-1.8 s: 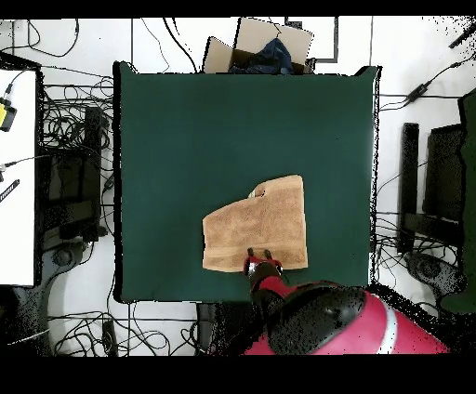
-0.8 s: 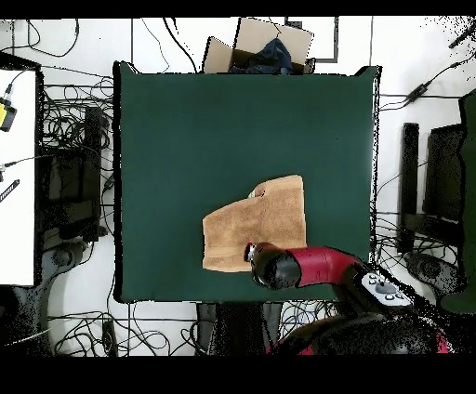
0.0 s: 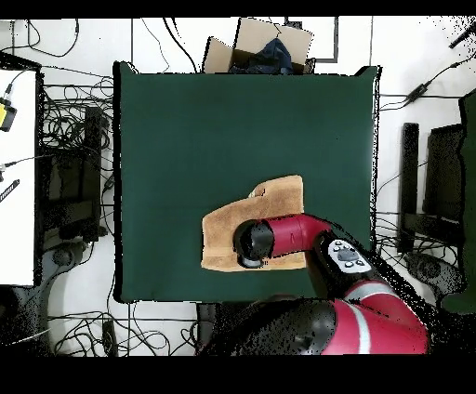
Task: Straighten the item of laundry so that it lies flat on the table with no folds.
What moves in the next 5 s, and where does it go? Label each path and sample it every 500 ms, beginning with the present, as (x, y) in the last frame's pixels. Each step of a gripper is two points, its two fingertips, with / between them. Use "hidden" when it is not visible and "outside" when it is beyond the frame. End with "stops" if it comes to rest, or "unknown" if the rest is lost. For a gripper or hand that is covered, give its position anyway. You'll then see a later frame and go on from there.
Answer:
gripper: (246, 245)/(258, 247) (235, 240)/(247, 241) (225, 237)/(238, 239) (219, 233)/(232, 235) (217, 228)/(230, 232) (211, 219)/(224, 223) (206, 207)/(218, 212) (197, 194)/(209, 200) (198, 193)/(208, 200) (199, 204)/(210, 210) (208, 219)/(218, 226)

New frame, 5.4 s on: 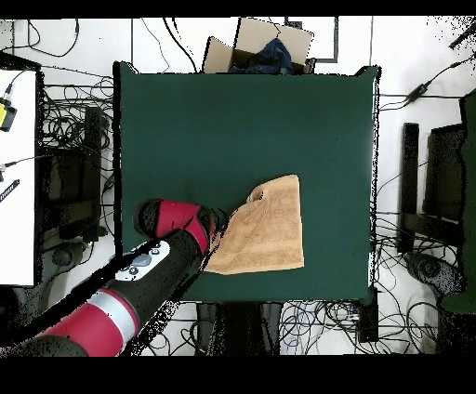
tan towel: (259, 233) (262, 234) (266, 234) (273, 233) stops
gripper: (213, 220)/(223, 226) (219, 223)/(229, 228) (226, 229)/(236, 235) (237, 250)/(246, 257) (240, 266)/(249, 273) (232, 271)/(241, 279) (237, 270)/(246, 277) (246, 260)/(255, 268) (247, 258)/(255, 266) (249, 268)/(249, 268) (242, 272)/(242, 272)

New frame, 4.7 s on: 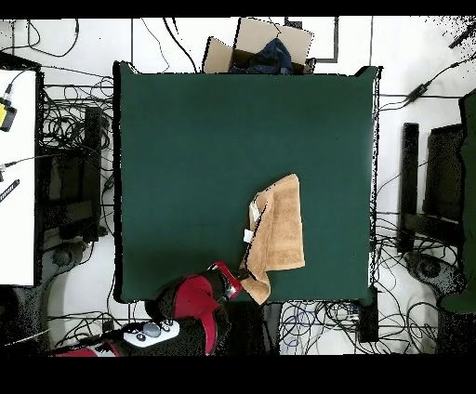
tan towel: (274, 233) (272, 233) (272, 233) (272, 233) (272, 233) (273, 233) (277, 231) (277, 230) (277, 229) (278, 215) (279, 202)
gripper: (244, 272)/(244, 272) (233, 282)/(233, 282) (220, 284)/(227, 295) (229, 274)/(236, 285) (235, 270)/(242, 281) (239, 272)/(247, 282) (250, 269)/(260, 278) (248, 269)/(260, 275) (248, 267)/(259, 273) (245, 250)/(255, 253) (238, 236)/(248, 238)

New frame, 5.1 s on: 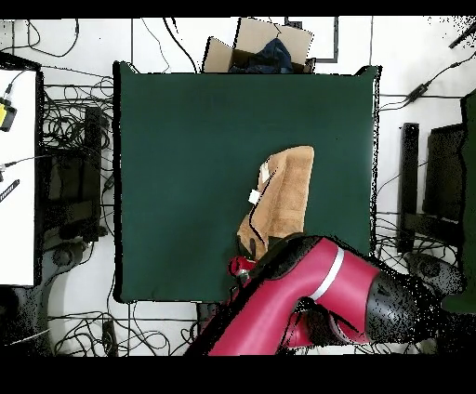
gripper: (238, 237)/(248, 239) (233, 230)/(242, 232) (231, 227)/(240, 229) (231, 222)/(239, 227) (230, 218)/(239, 226) (231, 229)/(240, 239) (226, 266)/(235, 276) (227, 277)/(237, 286) (232, 277)/(242, 287) (233, 278)/(243, 288) (236, 270)/(246, 279)

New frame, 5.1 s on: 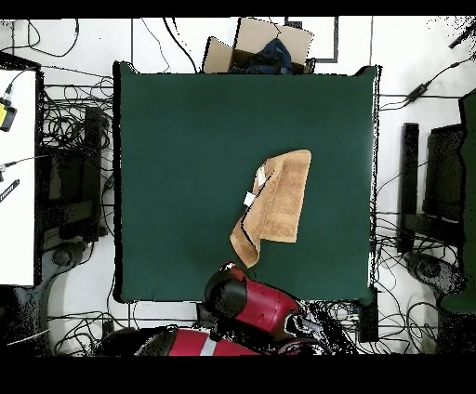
gripper: (237, 267)/(248, 276) (248, 254)/(259, 262) (255, 242)/(266, 250) (255, 240)/(266, 248) (254, 243)/(261, 247) (257, 243)/(257, 243) (255, 244)/(255, 244) (250, 244)/(250, 244) (249, 248)/(249, 248) (247, 253)/(247, 253) (248, 255)/(248, 255)

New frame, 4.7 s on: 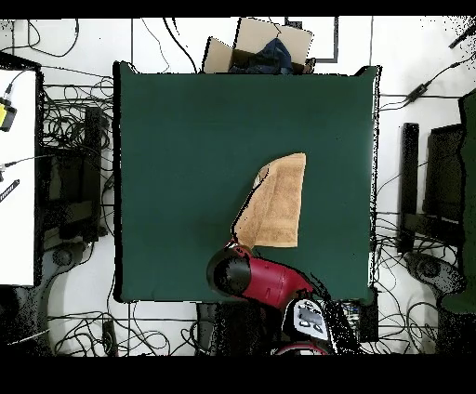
tan towel: (271, 207) (270, 210) (263, 221) (247, 237) (237, 249) (232, 255) (234, 252) (235, 248) (234, 248) (232, 250) (228, 252)
gripper: (247, 253)/(247, 253) (248, 257)/(248, 257) (237, 270)/(237, 270) (218, 282)/(218, 282) (203, 296)/(203, 296) (205, 303)/(205, 303) (212, 293)/(212, 293) (230, 276)/(230, 276) (228, 284)/(228, 284) (212, 283)/(212, 283) (195, 271)/(195, 271)

